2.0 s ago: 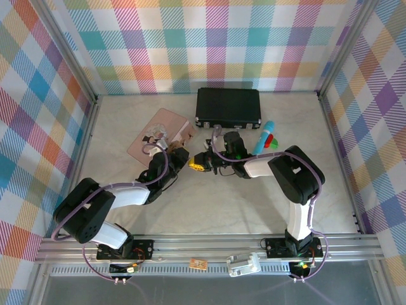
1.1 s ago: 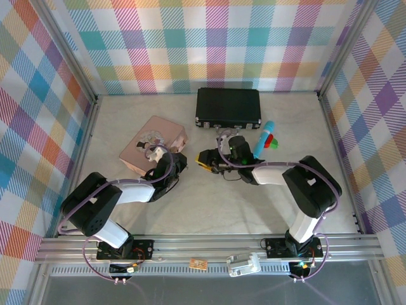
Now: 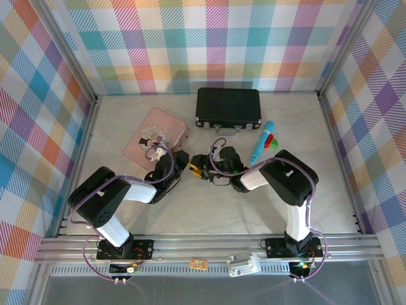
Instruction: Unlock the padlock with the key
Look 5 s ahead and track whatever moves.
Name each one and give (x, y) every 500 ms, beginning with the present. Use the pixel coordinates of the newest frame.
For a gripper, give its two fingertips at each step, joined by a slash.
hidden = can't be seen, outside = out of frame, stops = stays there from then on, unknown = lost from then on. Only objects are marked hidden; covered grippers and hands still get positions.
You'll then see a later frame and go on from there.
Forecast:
robot's left gripper: (185, 154)/(186, 152) (185, 153)/(186, 151) (185, 155)/(186, 154) (181, 165)/(187, 156) (182, 163)/(187, 156) (185, 156)/(186, 154) (185, 156)/(185, 154) (185, 155)/(186, 154) (184, 155)/(185, 153) (184, 158)/(188, 152) (185, 155)/(186, 153)

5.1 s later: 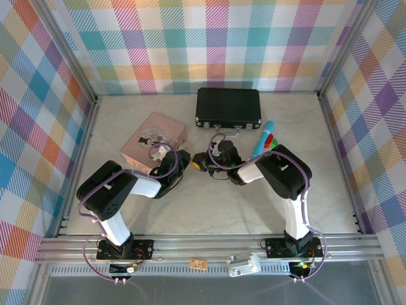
small key: (190, 163) (189, 165) (188, 168) (186, 171) (183, 175) (180, 175) (179, 173) hidden hidden (182, 174) (185, 166)
robot's left gripper: (185, 155)/(186, 153) (180, 153)/(181, 151) (181, 153)/(183, 152) (182, 164)/(183, 163) (174, 171)/(183, 165) (155, 169)/(167, 161) (165, 167)/(177, 162) (172, 164)/(182, 159) (174, 162)/(177, 161) (177, 164)/(179, 162) (179, 159)/(181, 157)
robot's right gripper: (190, 161)/(190, 161) (184, 157)/(184, 157) (187, 156)/(187, 158) (198, 158)/(200, 163) (202, 169)/(208, 173) (198, 169)/(205, 170) (198, 170)/(205, 171) (201, 173)/(207, 174) (201, 172)/(207, 173) (197, 168)/(202, 170) (188, 164)/(191, 167)

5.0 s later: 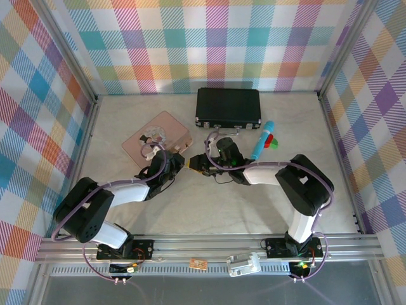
pink tin box: (157, 141) (156, 140) (155, 140) (154, 138) (152, 134) (151, 131) (154, 133) (157, 137) (160, 140) stops
small key: (185, 166) (184, 164) (183, 163) (182, 160) (182, 154) (181, 150) (183, 155) (184, 163) (184, 170) stops
robot's left gripper: (180, 158)/(181, 157) (179, 156)/(180, 154) (179, 155)/(180, 153) (177, 153)/(178, 152) (179, 146)/(180, 145) (177, 139)/(178, 138) (180, 148)/(181, 147) (176, 160)/(178, 159) (181, 162)/(182, 161) stops
robot's right gripper: (187, 165)/(191, 167) (185, 164)/(187, 166) (184, 163)/(185, 165) (182, 162)/(182, 162) (183, 155)/(183, 155) (182, 148)/(182, 149) (185, 153)/(186, 157) (193, 151)/(197, 153) (188, 183)/(192, 178) (185, 176)/(189, 172) (181, 174)/(185, 170)

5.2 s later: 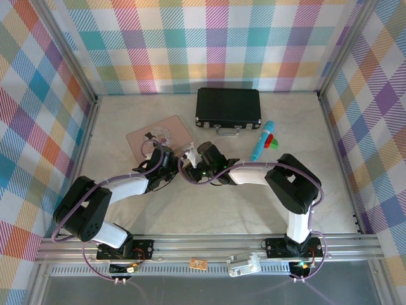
small key: (181, 172) (181, 172) (181, 173) (182, 172) (183, 172) (182, 177) (180, 181) (180, 181) hidden hidden hidden
robot's left gripper: (179, 165)/(181, 163) (179, 165)/(180, 163) (179, 164)/(180, 162) (180, 164)/(181, 162) (182, 160)/(183, 158) (177, 170)/(179, 168) (167, 172)/(177, 164) (151, 169)/(161, 158) (152, 162)/(162, 152) (148, 160)/(158, 150) (137, 164)/(145, 152)
robot's right gripper: (181, 173)/(184, 170) (181, 174)/(184, 170) (181, 175)/(183, 172) (182, 174)/(183, 174) (183, 173)/(184, 173) (194, 162)/(200, 160) (197, 174)/(206, 169) (172, 182)/(181, 175) (168, 174)/(178, 166) (174, 184)/(184, 175) (169, 175)/(176, 168)

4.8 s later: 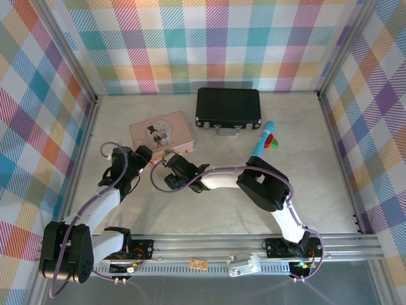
pink tin box: (162, 137) (160, 135) (160, 134) (159, 132) stops
robot's left gripper: (138, 162)/(147, 151) (140, 168)/(148, 157) (143, 166)/(151, 156) (153, 164)/(159, 157) (163, 155)/(166, 152) (165, 151)/(166, 150) (165, 150)/(168, 147) (169, 147)/(169, 147) (165, 152)/(166, 151) (161, 154)/(164, 151) (151, 158)/(155, 152)
robot's right gripper: (170, 179)/(178, 171) (169, 173)/(177, 167) (173, 167)/(174, 166) (174, 168)/(174, 168) (172, 168)/(173, 168) (173, 166)/(174, 166) (173, 164)/(173, 164) (175, 163)/(177, 162) (173, 166)/(180, 162) (172, 166)/(179, 161) (173, 162)/(175, 161)

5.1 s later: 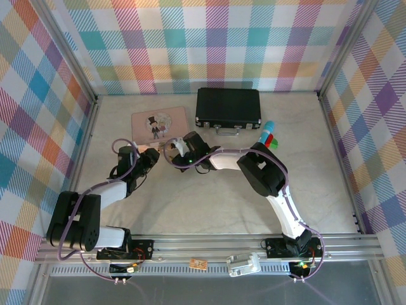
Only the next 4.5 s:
pink tin box: (160, 129) (158, 128) (157, 128) (158, 128) (158, 126) (159, 126) (157, 128) (154, 131) (151, 133) (149, 134)
brass padlock: (171, 154) (167, 154) (164, 153) (164, 152) (164, 151) (164, 151) (163, 154) (159, 155) (156, 156) (153, 156)
small key: hidden hidden hidden hidden hidden hidden (171, 163) (166, 160) (163, 159) (160, 159)
robot's left gripper: (152, 158)/(156, 152) (154, 158)/(159, 152) (158, 153)/(160, 150) (161, 151)/(163, 148) (161, 152)/(164, 147) (165, 146)/(165, 146) (163, 150)/(163, 150) (156, 151)/(156, 151) (150, 152)/(150, 152) (146, 153)/(146, 153)
robot's right gripper: (173, 162)/(174, 162) (168, 161)/(169, 160) (168, 162)/(168, 161) (168, 161)/(169, 160) (168, 161)/(168, 160) (169, 160)/(169, 159) (169, 156)/(176, 153) (172, 125)/(185, 124) (173, 130)/(182, 131) (172, 133)/(179, 135)

